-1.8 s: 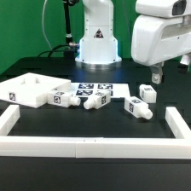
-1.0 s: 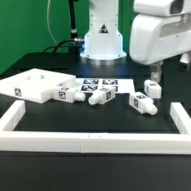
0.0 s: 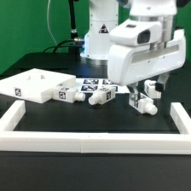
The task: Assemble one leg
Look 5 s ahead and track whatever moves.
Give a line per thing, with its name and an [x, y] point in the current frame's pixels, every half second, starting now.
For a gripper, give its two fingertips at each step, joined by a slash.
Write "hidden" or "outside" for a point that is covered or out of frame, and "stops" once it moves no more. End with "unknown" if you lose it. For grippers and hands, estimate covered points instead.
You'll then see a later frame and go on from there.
white table leg: [143, 103] [144, 104] [145, 103] [145, 103] [143, 100] [140, 91] [136, 83] [133, 80] [129, 86] [128, 88] [128, 88]
gripper: [139, 98]/[159, 90] [134, 109]/[153, 101] [141, 104]/[161, 96] [140, 108]/[159, 101] [145, 111]/[157, 105] [144, 106]/[153, 103] [135, 82]/[145, 81] [129, 83]/[140, 82] [125, 92]/[135, 90] [123, 93]/[139, 90] [105, 76]/[127, 73]

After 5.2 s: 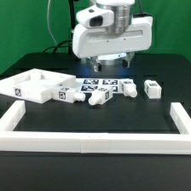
white table leg: [68, 95] [68, 95] [68, 95] [68, 95] [68, 95] [68, 95] [68, 95] [68, 95] [69, 95] [71, 95] [73, 96]
white square tabletop: [37, 85] [37, 85] [37, 85] [37, 85] [37, 85] [37, 85] [37, 85] [37, 85] [42, 83] [55, 78] [67, 74]
gripper: [99, 71]/[121, 67] [98, 71]/[121, 68] [59, 69]/[82, 64] [59, 70]/[82, 65] [28, 78]/[49, 70] [30, 79]/[50, 71] [10, 93]/[27, 84] [7, 96]/[21, 88] [13, 92]/[15, 91] [12, 91]/[14, 91] [22, 69]/[24, 69]

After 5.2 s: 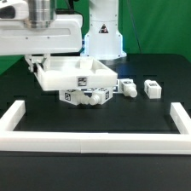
white square tabletop: [73, 72] [75, 75] [107, 87] [120, 96] [130, 107] [137, 116] [140, 120] [141, 122] stops
gripper: [34, 71]/[36, 71] [37, 73]/[39, 73] [67, 82]/[70, 82] [70, 84]/[73, 84] [97, 103]/[100, 103] [94, 109]/[97, 109] [101, 115]/[104, 115] [101, 118]/[104, 118] [90, 117]/[115, 119] [101, 87]/[131, 88] [108, 81]/[137, 82]

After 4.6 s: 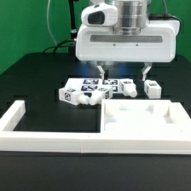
white table leg: [152, 89] [152, 89] [152, 89] [152, 89] [152, 89] [152, 89] [152, 89] [152, 89] [154, 89] [157, 85] [161, 80]
gripper: [106, 80]/[136, 81] [114, 80]/[143, 81] [146, 73]/[173, 75] [141, 79]/[166, 83] [143, 81]/[169, 85] [155, 84]/[180, 83] [149, 87]/[173, 87] [145, 90]/[169, 91] [150, 91]/[162, 92] [158, 73]/[170, 73] [160, 72]/[173, 72]

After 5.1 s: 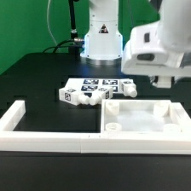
white table leg: [162, 79] [167, 80] [172, 81] [177, 83] [172, 93] [172, 101] [176, 107] [177, 110] [177, 110] [178, 110] [178, 110]
gripper: [158, 79]/[171, 79] [163, 69]/[178, 68] [166, 73]/[181, 72] [170, 75]/[187, 74] [161, 87]/[177, 86] [168, 90]/[185, 89] [169, 97]/[185, 96] [170, 102]/[186, 101] [170, 101]/[186, 100] [162, 101]/outside [159, 102]/outside

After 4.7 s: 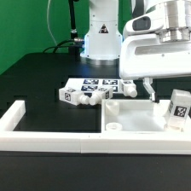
white table leg: [178, 110] [178, 110] [178, 110] [176, 110] [173, 110] [174, 111] [175, 111] [175, 111] [175, 111] stops
gripper: [160, 102]/outside [160, 102]/outside [159, 106]/outside [160, 106]/[188, 106] [162, 106]/[177, 108] [163, 104]/[171, 108] [164, 100]/outside [158, 106]/outside [167, 105]/[184, 105] [165, 104]/[179, 106] [165, 102]/[174, 107]

